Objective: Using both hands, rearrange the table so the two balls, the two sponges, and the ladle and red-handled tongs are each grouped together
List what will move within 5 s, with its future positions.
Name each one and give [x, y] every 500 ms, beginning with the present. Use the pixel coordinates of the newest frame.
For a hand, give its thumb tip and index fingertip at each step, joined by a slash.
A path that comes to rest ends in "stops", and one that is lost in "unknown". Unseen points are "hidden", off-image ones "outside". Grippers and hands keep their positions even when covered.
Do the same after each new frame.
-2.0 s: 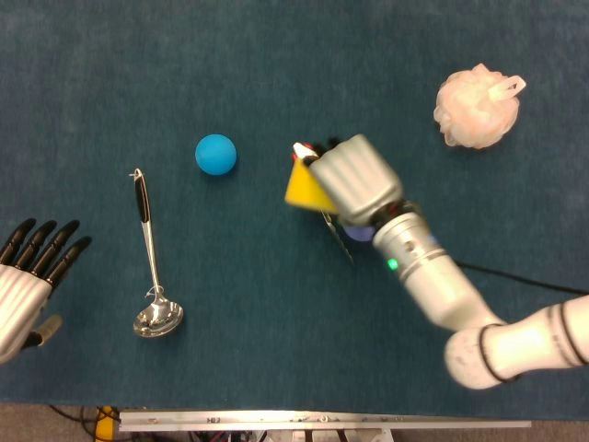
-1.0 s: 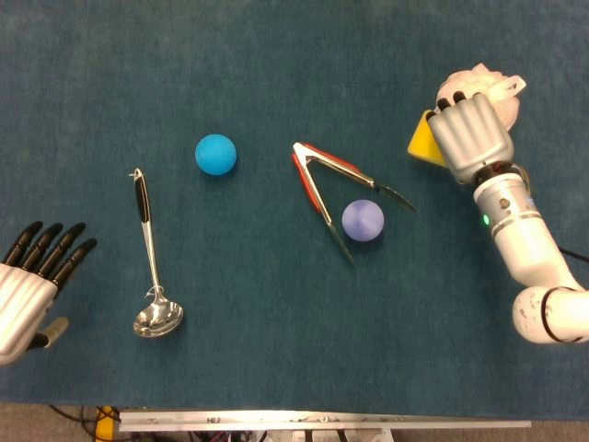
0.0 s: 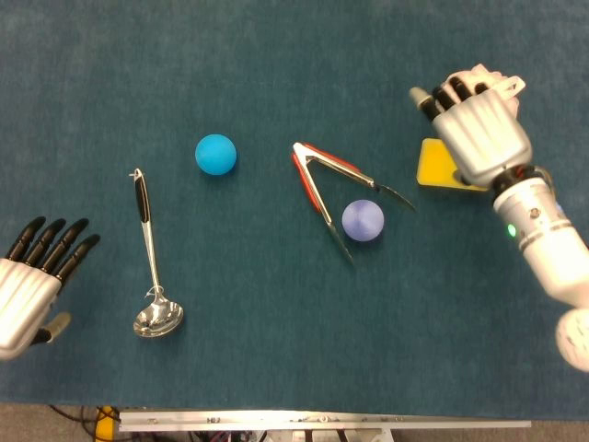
purple ball: [363, 220] [363, 220] [363, 220] [363, 220] [365, 225] [351, 192] [315, 196] [290, 202] [272, 199] [243, 192] [235, 192]
left hand: [67, 316]/[98, 237] [64, 316]/[94, 237] [54, 320]/[81, 239] [53, 320]/[79, 239] [52, 320]/[77, 239] [51, 321]/[76, 239] [50, 322]/[75, 241] [48, 324]/[72, 241] [45, 325]/[68, 242] [42, 321]/[65, 238] [47, 322]/[71, 240]
right hand: [456, 175]/[414, 92] [387, 219]/[348, 178] [357, 236]/[322, 195] [361, 235]/[331, 199] [366, 237]/[339, 199] [357, 206]/[331, 162] [322, 209]/[294, 164] [294, 216]/[264, 175] [285, 214]/[257, 173] [310, 201]/[281, 160] [366, 205]/[339, 169]

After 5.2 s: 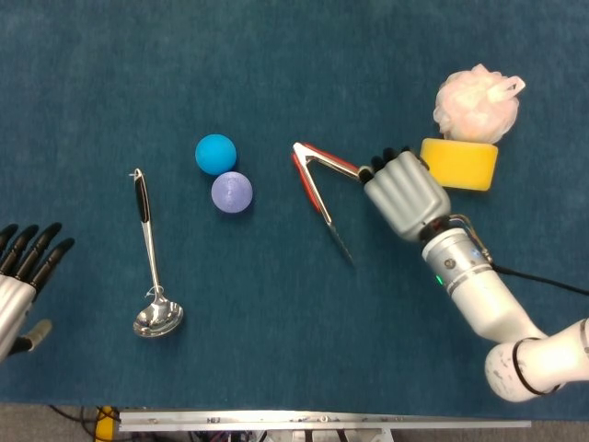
red-handled tongs: [335, 185] [335, 185] [335, 185] [335, 185] [334, 186] [333, 188] [334, 196] [345, 227] [362, 267] [378, 297] [375, 314]
left hand: [49, 322]/[73, 241] [53, 324]/[80, 242] [53, 324]/[80, 242] [52, 324]/[79, 242] [54, 323]/[81, 241] [55, 324]/[82, 243] [55, 325]/[82, 244] [55, 327]/[81, 246] [59, 328]/[86, 246] [62, 327]/[90, 246] [64, 320]/[94, 239]
right hand: [388, 206]/[363, 173] [394, 200]/[373, 169] [387, 198]/[370, 169] [381, 195]/[367, 165] [376, 192]/[365, 166] [372, 191]/[362, 169] [370, 194]/[360, 178] [373, 219]/[363, 203] [390, 258]/[378, 241] [407, 280]/[380, 243] [420, 271]/[380, 219]

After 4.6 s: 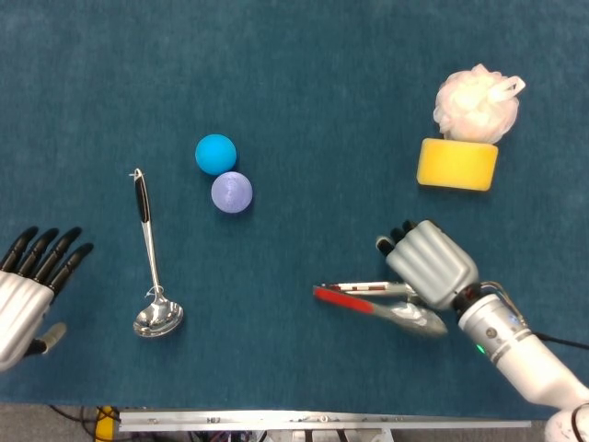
red-handled tongs: [381, 302] [373, 317] stops
left hand: [63, 327]/[91, 246] [64, 318]/[94, 237] [64, 306]/[95, 225] [81, 304]/[114, 227] [89, 310]/[126, 236] [98, 331]/[137, 259] [117, 351]/[156, 285] [139, 353]/[174, 297] [148, 349]/[176, 300] [144, 340]/[162, 298] [146, 330]/[157, 298]
right hand: [410, 284]/[380, 242] [423, 267]/[380, 214] [456, 228]/[416, 169] [487, 214]/[455, 149] [496, 218]/[465, 155] [498, 221]/[468, 160] [504, 220]/[475, 160] [513, 219]/[487, 161] [517, 218]/[493, 162] [518, 215]/[497, 162] [518, 214]/[499, 160]

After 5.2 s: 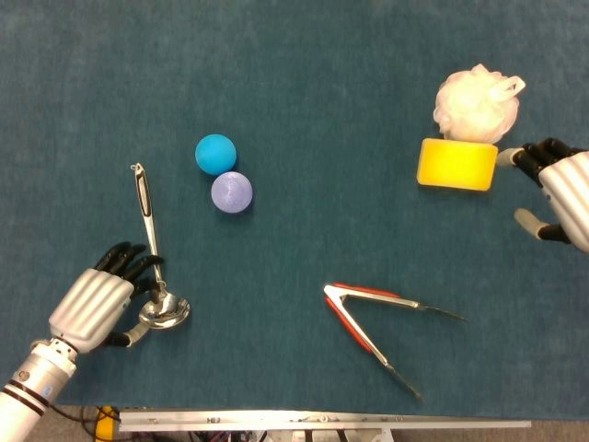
steel ladle: [156, 264] [161, 261] [160, 255] [143, 243] [153, 228] [215, 241] [279, 274] [313, 309] [323, 328] [316, 319] [311, 320]
left hand: [147, 326]/[156, 299] [158, 324]/[164, 308] [166, 321]/[164, 311] [158, 308]/[154, 294] [163, 301]/[160, 287] [208, 318]/[209, 308] [260, 348]/[265, 340] [285, 375]/[292, 368] [289, 383]/[304, 378] [284, 374]/[314, 367] [275, 360]/[313, 343]
right hand: [518, 214]/[500, 159] [520, 208]/[502, 156] [520, 202]/[504, 151] [516, 198]/[502, 149] [510, 196]/[497, 147] [504, 186]/[492, 134] [506, 173]/[497, 120] [514, 170]/[508, 115] [520, 170]/[515, 116] [526, 170]/[521, 115] [532, 168]/[527, 114]

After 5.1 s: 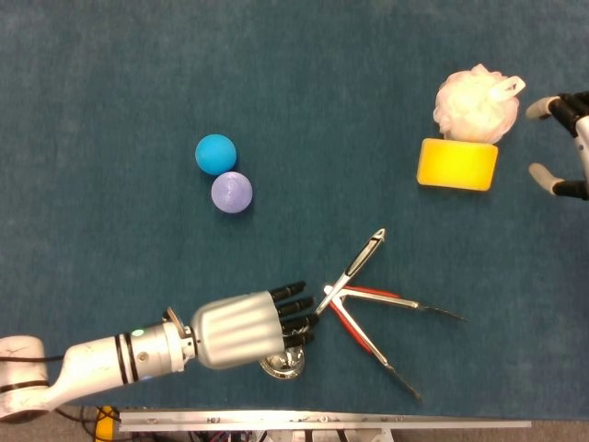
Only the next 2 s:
left hand: [273, 357]/[312, 338] [208, 285]/[246, 255] [115, 229]/[132, 180] [31, 228]/[32, 173] [3, 232]/[4, 175]
right hand: [533, 168]/[528, 113] [555, 172]/[553, 117] [580, 176]/[582, 121] outside outside

